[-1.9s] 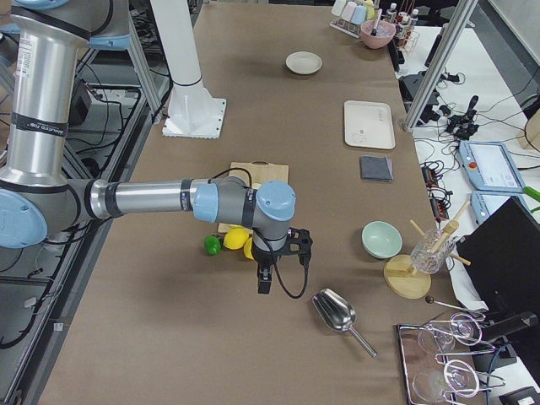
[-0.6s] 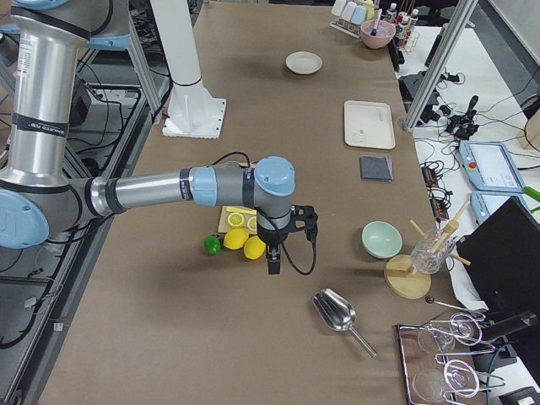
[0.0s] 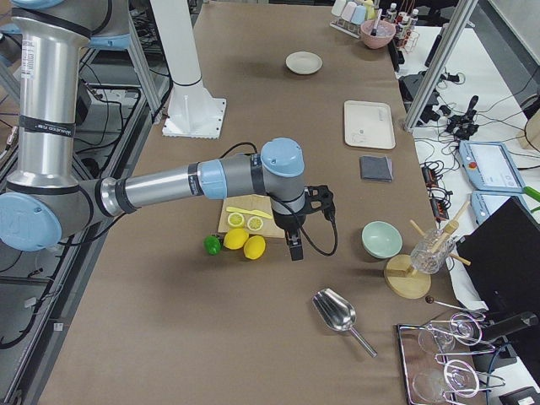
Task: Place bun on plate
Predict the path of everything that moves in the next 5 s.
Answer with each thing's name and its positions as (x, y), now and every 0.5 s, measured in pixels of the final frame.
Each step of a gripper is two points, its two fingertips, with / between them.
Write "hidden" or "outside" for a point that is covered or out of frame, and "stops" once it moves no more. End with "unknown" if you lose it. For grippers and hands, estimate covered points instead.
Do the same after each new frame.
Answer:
round cream plate: (304, 62) (304, 62) (304, 62) (304, 62) (303, 63) (302, 64) (301, 72) (300, 86) (299, 99) (297, 101) (296, 102)
robot's left gripper: outside outside/(308, 2) (305, 22)/(300, 28) (304, 36)/(300, 41) (305, 49)/(302, 53) (303, 54)/(302, 56) (308, 60)/(308, 60) (304, 75)/(304, 75) (299, 89)/(299, 89) (296, 92)/(296, 92) (296, 92)/(296, 92)
robot's right gripper: (290, 231)/(296, 259) (287, 228)/(292, 255) (288, 211)/(291, 236) (290, 203)/(290, 226) (288, 196)/(286, 218) (281, 196)/(277, 217) (278, 192)/(273, 213) (268, 188)/(263, 207) (260, 186)/(256, 204) (260, 182)/(255, 200) (265, 176)/(261, 193)

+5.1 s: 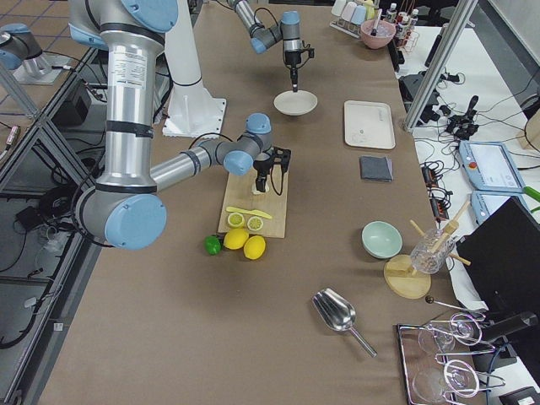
small pale bun: (258, 189) (258, 189) (257, 188) (259, 181) (266, 167) (273, 151) (286, 124) (296, 102) (299, 112) (300, 118) (300, 118)
robot's left gripper: (296, 92)/(296, 93) (296, 92)/(296, 93) (297, 88)/(297, 91) (316, 63)/(315, 68) (333, 24)/(330, 31) outside/(329, 3) outside outside outside outside outside
robot's right gripper: (267, 176)/(263, 192) (267, 181)/(266, 198) (266, 182)/(266, 193) (262, 185)/(262, 187) (268, 174)/(268, 176) (280, 148)/(280, 150) (293, 118)/(292, 119) (302, 101)/(301, 103) (301, 104)/(299, 110) (305, 95)/(300, 107) (321, 107)/(317, 121)

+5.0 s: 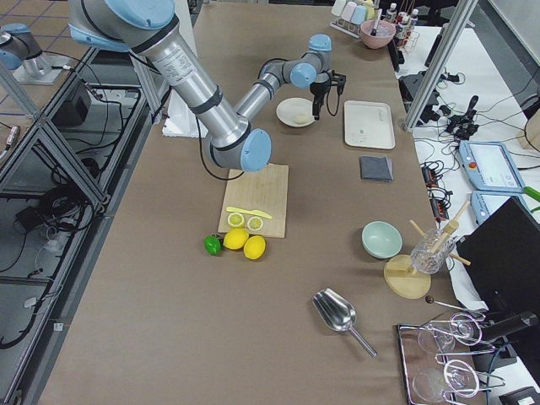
robot's right gripper: (321, 107)/(317, 121) (330, 128)/(328, 144) (323, 169)/(325, 188) (296, 218)/(298, 243) (270, 249)/(269, 278) (265, 257)/(262, 287) (263, 257)/(259, 288) (263, 258)/(258, 289) (264, 260)/(259, 292) (267, 259)/(262, 290) (269, 257)/(265, 289)

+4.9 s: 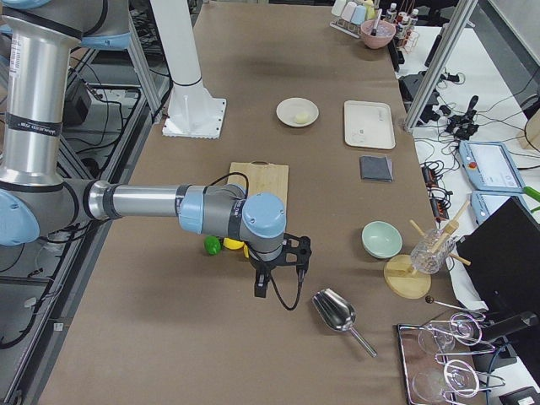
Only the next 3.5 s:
robot's right gripper: (268, 258)/(263, 290) (276, 256)/(274, 287) (287, 258)/(286, 290) (295, 255)/(296, 287) stops

